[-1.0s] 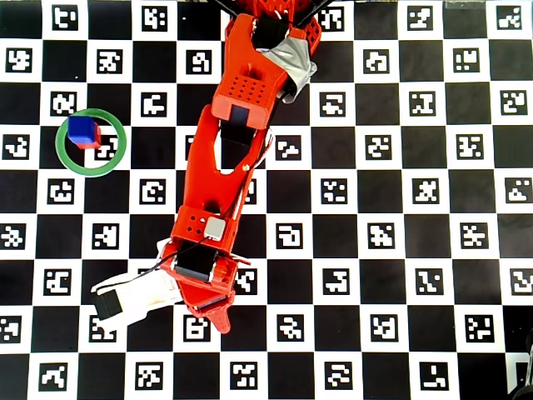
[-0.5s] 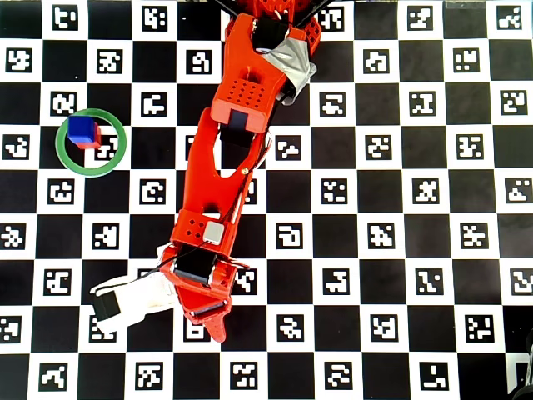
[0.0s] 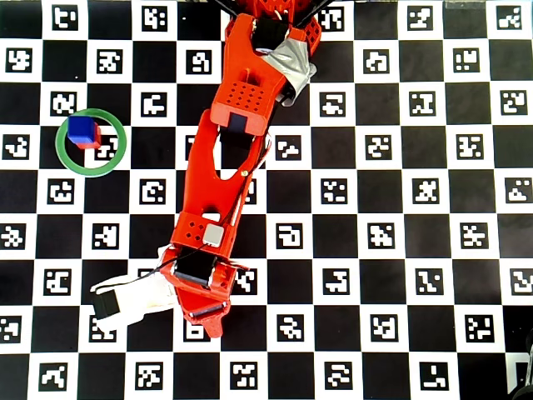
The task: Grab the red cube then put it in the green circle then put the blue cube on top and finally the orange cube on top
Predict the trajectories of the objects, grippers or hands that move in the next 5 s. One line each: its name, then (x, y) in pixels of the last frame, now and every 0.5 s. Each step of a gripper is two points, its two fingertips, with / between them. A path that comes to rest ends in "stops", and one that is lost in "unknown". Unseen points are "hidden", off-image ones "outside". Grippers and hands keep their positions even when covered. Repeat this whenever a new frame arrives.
orange cube: hidden hidden hidden hidden hidden hidden (67, 118) (70, 119) (73, 121) (76, 123) (78, 125)
red robot gripper: (215, 336)/(206, 294) (210, 317)/(206, 294) (200, 291)/(196, 267) (190, 265)/(186, 241) (161, 228)/(158, 204) (119, 186)/(116, 160) (77, 143)/(75, 115) (70, 136)/(69, 108) (73, 138)/(73, 110) (76, 140)/(76, 112) (79, 143)/(78, 115)

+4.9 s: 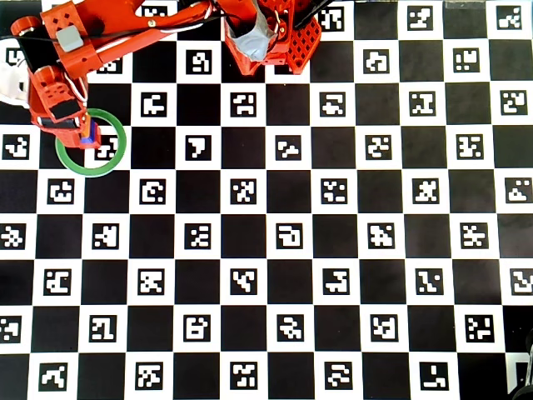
red robot gripper: (78, 143)/(77, 115) (80, 143)/(79, 116) (77, 179)/(80, 116) (86, 177)/(86, 114) (113, 193)/(116, 137) (178, 193)/(176, 158) (244, 192)/(237, 179) (274, 183)/(266, 180) (280, 169)/(273, 168) (283, 153)/(275, 152) (284, 150)/(276, 149)

